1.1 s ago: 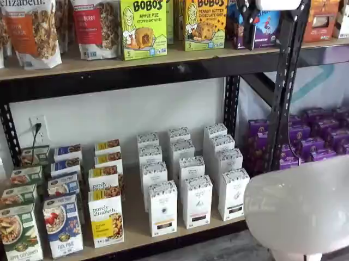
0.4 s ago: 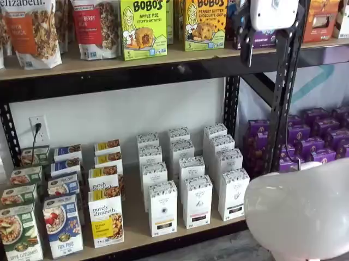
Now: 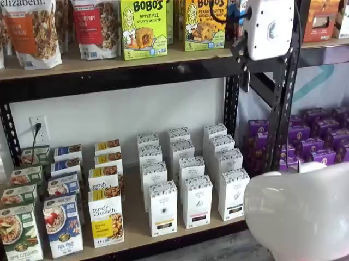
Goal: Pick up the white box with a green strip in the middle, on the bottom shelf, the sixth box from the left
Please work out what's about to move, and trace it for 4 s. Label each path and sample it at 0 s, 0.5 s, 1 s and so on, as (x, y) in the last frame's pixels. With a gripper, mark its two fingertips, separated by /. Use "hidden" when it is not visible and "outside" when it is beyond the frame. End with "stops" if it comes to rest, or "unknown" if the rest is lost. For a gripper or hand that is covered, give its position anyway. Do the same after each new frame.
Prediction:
white gripper with black fingers: (246, 92)/(282, 89) (243, 125)/(276, 118) (241, 152)/(271, 143) (233, 168)/(261, 160) (225, 181)/(251, 174) (218, 188)/(243, 182) (213, 194)/(235, 188) (215, 190)/(236, 185) (219, 187)/(239, 182)

